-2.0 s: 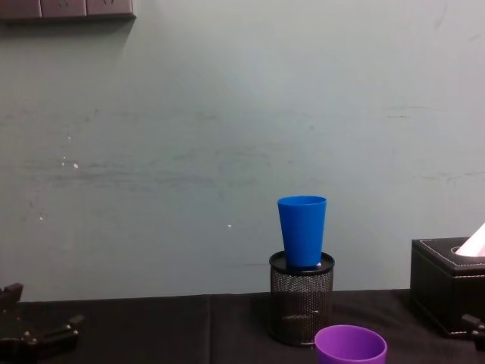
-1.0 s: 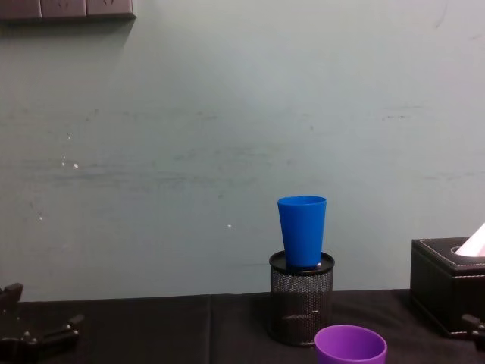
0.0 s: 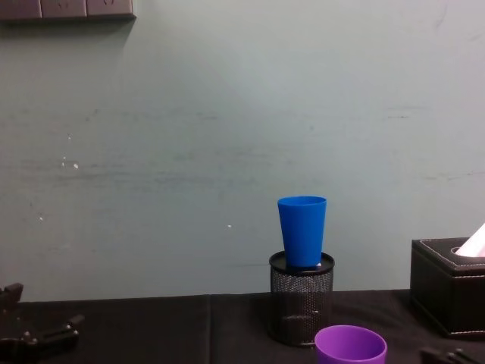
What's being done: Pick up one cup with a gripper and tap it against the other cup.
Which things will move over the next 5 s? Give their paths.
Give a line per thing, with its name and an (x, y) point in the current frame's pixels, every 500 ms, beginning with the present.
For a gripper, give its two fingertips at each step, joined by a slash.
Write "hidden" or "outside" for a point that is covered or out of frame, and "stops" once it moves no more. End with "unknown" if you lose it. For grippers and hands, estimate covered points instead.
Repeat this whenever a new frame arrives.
purple cup: (350, 361) (352, 360) (347, 359) (345, 359) (345, 342) (346, 306) (348, 292) stops
right gripper: (424, 356)/(483, 331) (320, 362)/(384, 340) (311, 360)/(375, 337) (306, 360)/(367, 339) (306, 339)/(362, 318) (306, 293)/(364, 273) (307, 278)/(365, 259) stops

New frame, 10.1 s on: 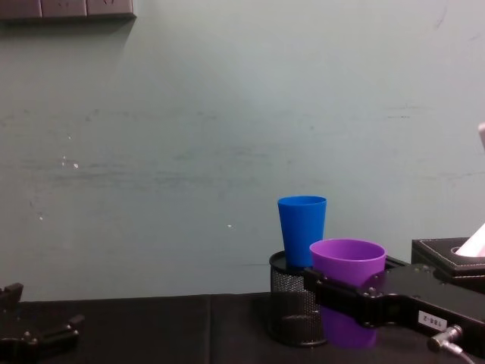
purple cup: (348, 293) (343, 275) (318, 256) (318, 252) (319, 247) stops
right gripper: (307, 279)/(365, 260) (304, 262)/(359, 245) (283, 243)/(329, 232) (284, 241)/(326, 231) (286, 237)/(326, 227) stops

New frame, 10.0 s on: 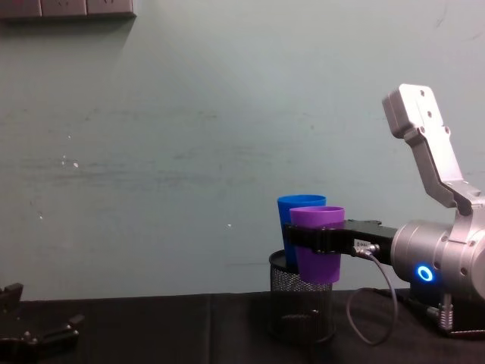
purple cup: (318, 243) (318, 243) (318, 243) (318, 243) (318, 243) (318, 243) (318, 243) (319, 244) (326, 263) (342, 309) (358, 354)
right gripper: (286, 233)/(325, 224) (286, 233)/(325, 224) (286, 233)/(325, 224) (286, 233)/(325, 224) (286, 233)/(325, 224) (286, 233)/(325, 224) (286, 233)/(325, 224) (286, 233)/(325, 224) (291, 254)/(335, 243) (305, 302)/(358, 288) (318, 350)/(381, 334)

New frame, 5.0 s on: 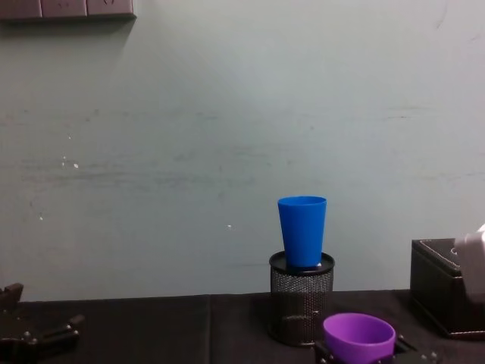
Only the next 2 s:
right gripper: (318, 350)/(381, 334) (351, 324)/(416, 306) (384, 299)/(450, 277) (410, 281)/(477, 256) (409, 290)/(475, 261)

